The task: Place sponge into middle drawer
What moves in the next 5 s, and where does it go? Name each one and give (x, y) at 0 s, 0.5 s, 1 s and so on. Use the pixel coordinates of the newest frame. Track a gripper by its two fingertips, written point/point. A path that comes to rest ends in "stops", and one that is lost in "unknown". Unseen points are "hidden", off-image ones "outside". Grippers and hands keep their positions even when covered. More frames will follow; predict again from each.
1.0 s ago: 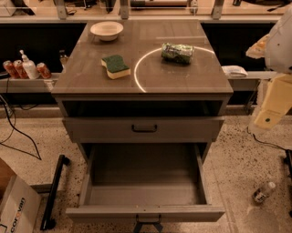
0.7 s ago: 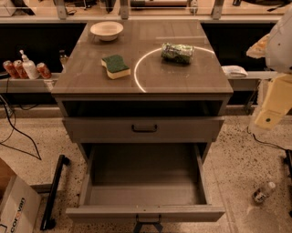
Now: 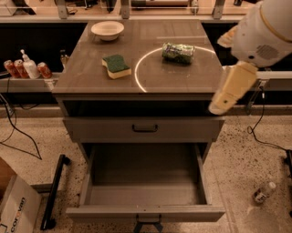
green and yellow sponge: (116, 66) (116, 66) (116, 66) (116, 66) (116, 66) (116, 66) (116, 66) (116, 66) (115, 66) (108, 69) (111, 67)
robot gripper: (214, 111)/(219, 42) (190, 96)/(201, 35) (180, 88)/(193, 32) (165, 91)/(185, 39) (145, 91)/(170, 46) (132, 85)/(158, 48) (122, 83)/(146, 50) (113, 81)/(134, 53) (106, 80)/(122, 57) (106, 78)/(115, 63) (109, 76)/(117, 61)

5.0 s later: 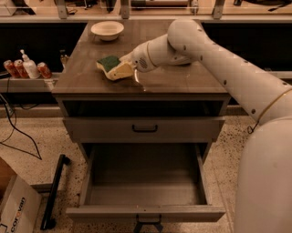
green and yellow sponge: (111, 67) (118, 66) (130, 83) (139, 105) (142, 128) (145, 151) (147, 163) (147, 164) (146, 166) (148, 169) (152, 174)
robot gripper: (109, 76)/(117, 61) (118, 76)/(126, 59) (133, 95)/(138, 73) (144, 120)/(147, 95) (146, 141)/(150, 119) (148, 163)/(153, 144) (148, 173)/(155, 157) (148, 174)/(155, 158) (146, 177)/(153, 161) (148, 179)/(155, 164) (152, 182)/(158, 169)

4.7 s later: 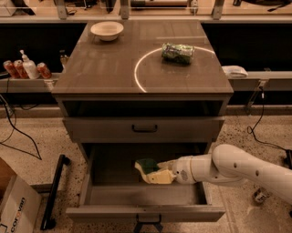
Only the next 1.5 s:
green and yellow sponge: (149, 170) (154, 175) (159, 180) (162, 183)
robot gripper: (149, 179)/(156, 166) (153, 183)/(160, 171) (158, 187)/(164, 177) (161, 189)/(167, 180)

